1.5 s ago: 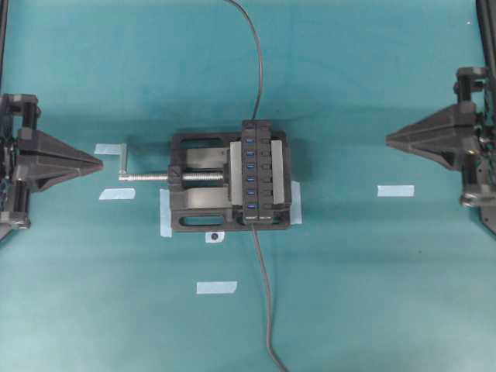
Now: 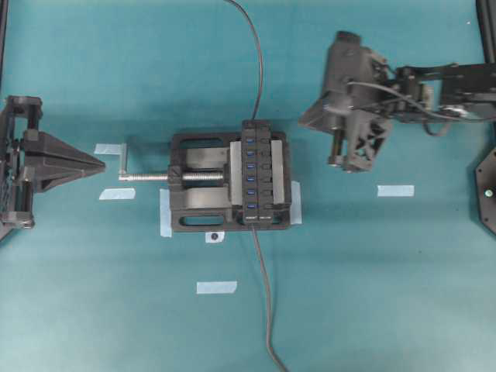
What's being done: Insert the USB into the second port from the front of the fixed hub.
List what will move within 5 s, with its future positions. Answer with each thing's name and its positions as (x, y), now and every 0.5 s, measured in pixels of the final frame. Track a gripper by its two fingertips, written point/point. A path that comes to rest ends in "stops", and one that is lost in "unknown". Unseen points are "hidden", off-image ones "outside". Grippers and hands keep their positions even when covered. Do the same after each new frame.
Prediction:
robot's right gripper: (307, 119)/(307, 119) (282, 117)/(282, 117) (275, 117)/(275, 117) (270, 116)/(270, 116) (269, 122)/(271, 111) (260, 134)/(267, 93) (251, 135)/(258, 95) (252, 134)/(258, 100) (255, 124)/(256, 119) stops

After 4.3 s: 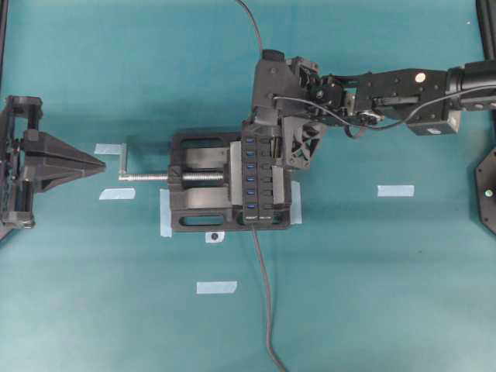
robot's right gripper: (255, 124)/(256, 119) (255, 124)/(256, 119) (252, 117)/(253, 113) (254, 125)/(254, 120) (252, 144)/(252, 139) (251, 161)/(251, 156) (252, 173)/(253, 169) (252, 176)/(252, 172) (253, 180)/(253, 176) (253, 185)/(254, 181) (254, 186)/(254, 182)

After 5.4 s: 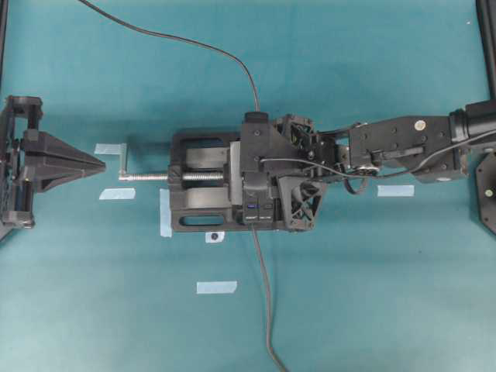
robot's right gripper: (254, 187)/(254, 182) (256, 188)/(256, 183) (256, 188)/(256, 183) (259, 189)/(259, 184) (259, 189)/(259, 185) (261, 191)/(261, 187) (260, 191)/(260, 186) (259, 207)/(261, 171) (256, 208)/(258, 167) (257, 206)/(259, 164) (264, 203)/(266, 160)

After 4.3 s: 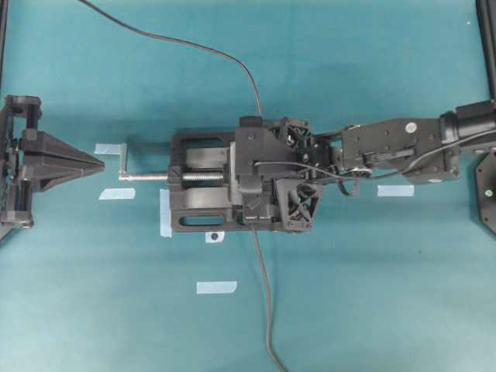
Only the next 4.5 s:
robot's right gripper: (254, 207)/(257, 165) (263, 204)/(265, 162) (265, 203)/(267, 159) (270, 207)/(271, 163) stops

